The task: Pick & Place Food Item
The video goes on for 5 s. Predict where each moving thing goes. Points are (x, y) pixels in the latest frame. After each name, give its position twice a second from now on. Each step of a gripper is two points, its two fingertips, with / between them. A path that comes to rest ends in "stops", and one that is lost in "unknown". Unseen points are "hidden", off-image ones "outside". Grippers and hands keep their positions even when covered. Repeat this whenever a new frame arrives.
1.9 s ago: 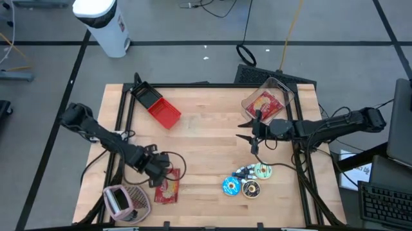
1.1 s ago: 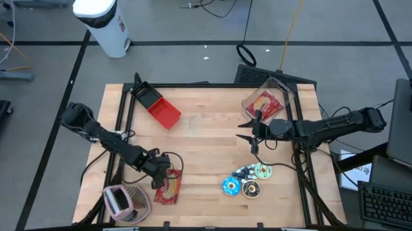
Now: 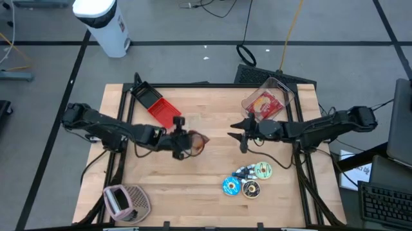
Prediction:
red snack packet: (196, 141) (203, 142) (205, 144) stops
robot's left gripper: (193, 133)/(193, 133) (202, 132)/(202, 132) (207, 134)/(207, 134) (207, 134)/(207, 134) (207, 132)/(207, 133) (208, 126)/(209, 134) (196, 123)/(196, 136) (174, 117)/(175, 128) (160, 115)/(162, 125) (160, 117)/(162, 127) (161, 118)/(164, 128)
robot's right gripper: (228, 132)/(230, 126) (219, 134)/(221, 125) (212, 136)/(214, 128) (212, 139)/(213, 134) stops

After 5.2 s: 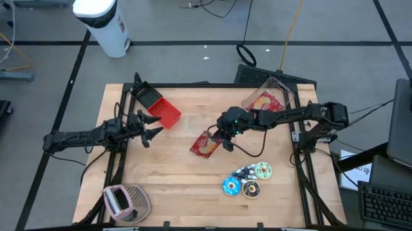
red snack packet: (205, 144) (207, 141) (222, 128) (238, 112) (254, 97) (261, 96) (261, 100) (262, 104) stops
robot's right gripper: (212, 136)/(212, 136) (213, 133)/(213, 133) (227, 124)/(227, 124) (248, 108)/(248, 108) (264, 92)/(264, 92) (273, 94)/(273, 94) (268, 102)/(268, 101) (268, 98)/(269, 98) stops

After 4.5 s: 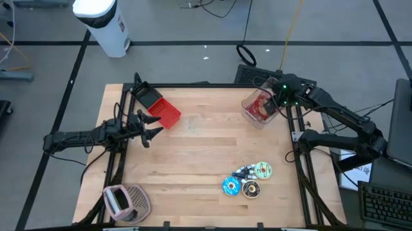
mint green donut: (263, 170) (263, 170) (263, 170) (263, 170) (263, 170) (263, 170) (263, 170) (261, 168) (251, 156) (229, 131) (217, 123)
robot's left gripper: (161, 118)/(164, 128) (161, 118)/(164, 128) (161, 118)/(164, 128) (161, 118)/(164, 128) (161, 118)/(164, 128) (161, 118)/(164, 128) (161, 118)/(164, 128) (161, 118)/(164, 128) (161, 116)/(162, 126) (156, 109)/(158, 116) (176, 111)/(179, 120)
robot's right gripper: (268, 99)/(271, 97) (265, 100)/(270, 96) (264, 97)/(269, 92) (248, 123)/(250, 118) (261, 150)/(264, 141) (263, 168)/(265, 161) (265, 169)/(266, 163) (264, 167)/(265, 164) (249, 154)/(249, 151) (226, 126)/(226, 124) (218, 118)/(218, 116)

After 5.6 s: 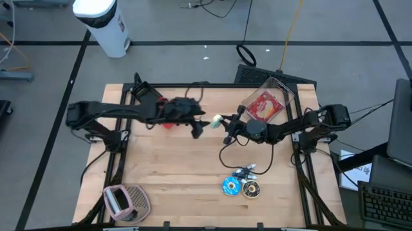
mint green donut: (216, 121) (216, 121) (216, 121) (204, 105) (182, 88) (158, 80) (149, 86) (147, 93) (148, 95) (148, 98) (149, 99)
robot's left gripper: (205, 113)/(210, 122) (213, 115)/(218, 125) (214, 115)/(217, 121) (204, 105)/(204, 106) (180, 90)/(180, 90) (158, 77)/(159, 78) (143, 84)/(143, 84) (145, 91)/(146, 92) (147, 97)/(148, 97) (148, 96)/(149, 97) (145, 94)/(150, 96)

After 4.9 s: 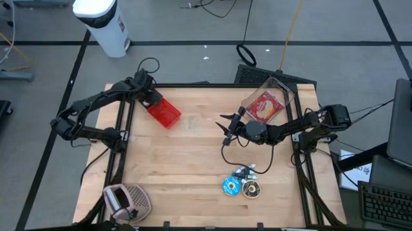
robot's left gripper: (146, 95)/(150, 97) (140, 91)/(148, 95) (138, 90)/(147, 93) (138, 89)/(146, 93) (146, 87)/(154, 90) (173, 88)/(178, 94) (187, 102)/(191, 107) (205, 121)/(209, 127) (209, 129)/(212, 135) stops
robot's right gripper: (216, 121)/(219, 115) (216, 121)/(219, 115) (216, 121)/(219, 115) (216, 121)/(219, 115) (216, 121)/(219, 115) (227, 150)/(227, 143) (246, 186)/(244, 178) (258, 183)/(259, 177) (255, 190)/(257, 183) (254, 189)/(256, 184) (259, 194)/(259, 192)

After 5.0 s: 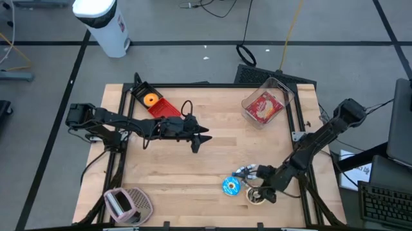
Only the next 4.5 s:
chocolate donut: (256, 195) (239, 152) (236, 126) (229, 121) (225, 119) (215, 104) (194, 94) (178, 93) (162, 93) (147, 92)
robot's left gripper: (209, 130)/(212, 137) (211, 128)/(214, 135) (213, 118)/(216, 127) (224, 115)/(228, 124) (222, 110)/(225, 116) (212, 100)/(213, 101) (191, 90)/(191, 90) (158, 82)/(158, 82) (148, 88)/(148, 89) (150, 89)/(151, 90)
robot's right gripper: (259, 194)/(259, 192) (243, 152)/(244, 150) (239, 125)/(239, 123) (231, 120)/(232, 118) (229, 120)/(230, 118) (227, 125)/(230, 119) (226, 127)/(231, 117) stops

